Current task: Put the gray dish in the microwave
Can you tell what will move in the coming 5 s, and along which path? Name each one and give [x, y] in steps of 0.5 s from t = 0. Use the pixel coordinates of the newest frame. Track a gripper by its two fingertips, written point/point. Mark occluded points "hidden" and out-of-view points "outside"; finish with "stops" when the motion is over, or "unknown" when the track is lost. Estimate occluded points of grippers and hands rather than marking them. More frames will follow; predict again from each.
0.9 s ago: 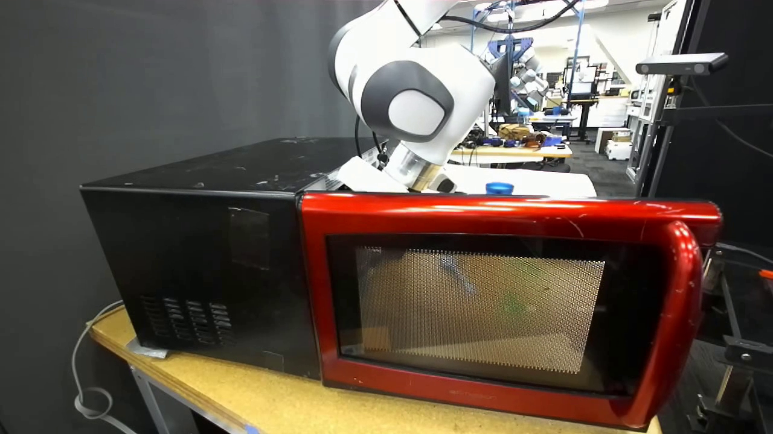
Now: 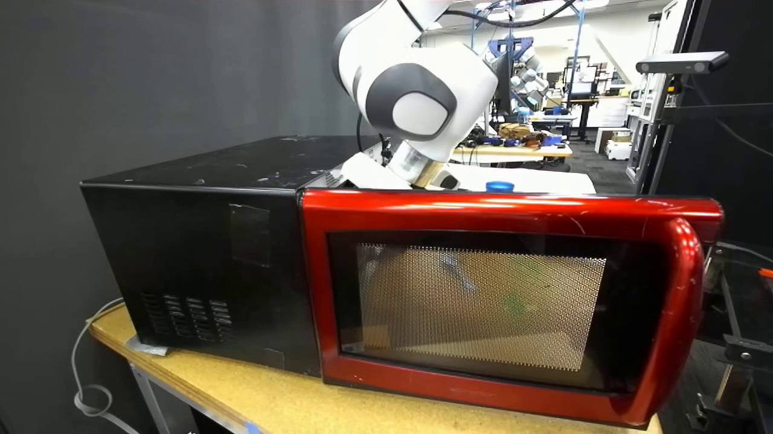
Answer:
gripper: [379, 258]/[342, 229] [450, 206]/[415, 179] [565, 245]/[512, 224] [644, 262]/[582, 245] [630, 255]/[573, 233] [612, 246]/[559, 220] [610, 243]/[557, 216] [594, 232]/[559, 206] [606, 231]/[571, 204] [649, 239]/[590, 212] [650, 236]/[589, 210]

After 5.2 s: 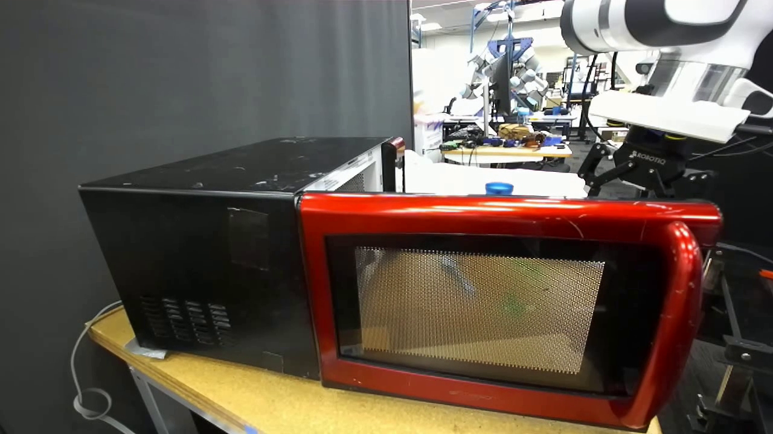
gripper: [649, 236]/[588, 210] [633, 238]/[566, 212] [644, 243]/[574, 221] [684, 255]/[609, 237] [649, 235]/[581, 214] [552, 163]/[501, 133] [562, 166]/[511, 138] [541, 143]/[492, 113] [521, 127]/[473, 101] [522, 128]/[481, 114] [521, 133]/[482, 120]

